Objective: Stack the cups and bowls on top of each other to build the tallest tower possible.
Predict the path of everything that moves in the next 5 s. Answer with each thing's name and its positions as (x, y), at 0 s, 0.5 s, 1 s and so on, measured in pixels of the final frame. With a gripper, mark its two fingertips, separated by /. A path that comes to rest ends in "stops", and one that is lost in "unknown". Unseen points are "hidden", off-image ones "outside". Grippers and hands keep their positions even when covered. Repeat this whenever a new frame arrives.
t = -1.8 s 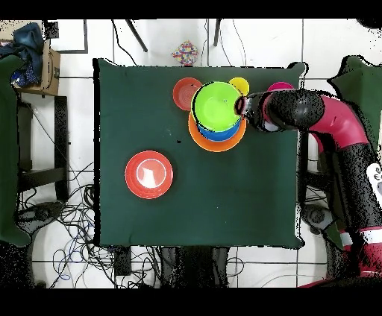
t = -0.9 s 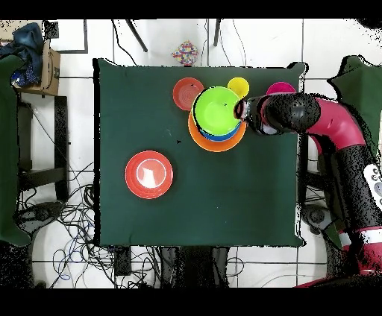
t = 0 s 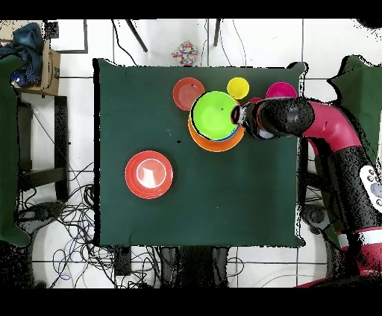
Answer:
green bowl: (215, 116) (215, 116) (216, 117) (217, 119) (218, 120) (221, 121) (222, 122) (222, 122) (222, 123) (222, 123) (222, 132)
gripper: (237, 115)/(237, 115) (237, 115)/(237, 115) (237, 116)/(237, 116) (238, 117)/(238, 117) (239, 119)/(239, 119) (242, 120)/(242, 120) (243, 121)/(243, 121) (243, 121)/(243, 121) (243, 121)/(243, 121) (243, 121)/(243, 121) (238, 121)/(248, 122)

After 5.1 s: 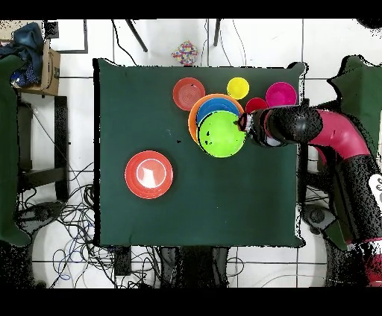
green bowl: (221, 134) (228, 139) (229, 136) (226, 112) (224, 117) (226, 115) (226, 114) (227, 110) (226, 106) stops
gripper: (238, 121)/(248, 122) (238, 121)/(249, 122) (238, 121)/(249, 123) (243, 122)/(244, 122) (244, 118)/(244, 118) (246, 114)/(246, 114) (248, 113)/(248, 113) (249, 110)/(249, 110) (250, 106)/(250, 106) stops

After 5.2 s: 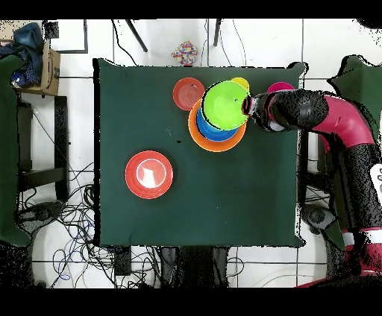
green bowl: (226, 106) (223, 105) (220, 104) (216, 104) (214, 105) (212, 108) (210, 112) (209, 114) (213, 113) stops
gripper: (248, 105)/(248, 105) (247, 104)/(247, 104) (243, 103)/(243, 103) (238, 103)/(238, 103) (238, 103)/(238, 103) (234, 107)/(234, 107) (230, 111)/(230, 111) (231, 112)/(231, 112) (235, 112)/(235, 112) stops

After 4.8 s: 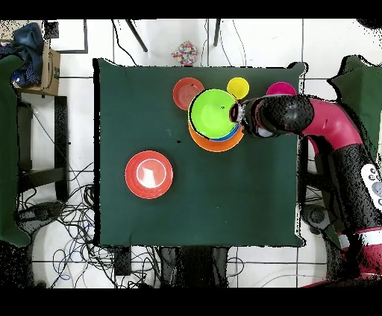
green bowl: (213, 114) (214, 114) (218, 114) (217, 115) (213, 119) (211, 120) (213, 123) (220, 132) (225, 133) stops
gripper: (236, 112)/(236, 112) (236, 113)/(236, 113) (239, 113)/(239, 113) (239, 114)/(239, 114) (233, 113)/(244, 114) (233, 113)/(244, 115) (234, 113)/(245, 115) (249, 115)/(260, 117) (270, 117)/(281, 120) (271, 115)/(282, 118) (271, 113)/(282, 116)

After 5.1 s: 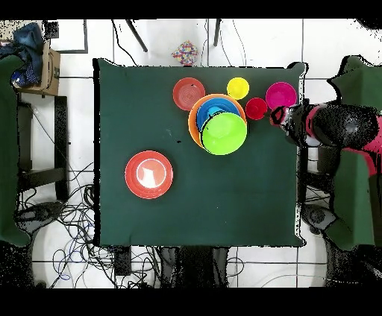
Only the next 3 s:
gripper: (271, 113)/(282, 116) (269, 112)/(279, 115) (270, 110)/(280, 113) (273, 108)/(284, 110) (264, 109)/(275, 110) (259, 113)/(269, 115) (258, 114)/(268, 115)

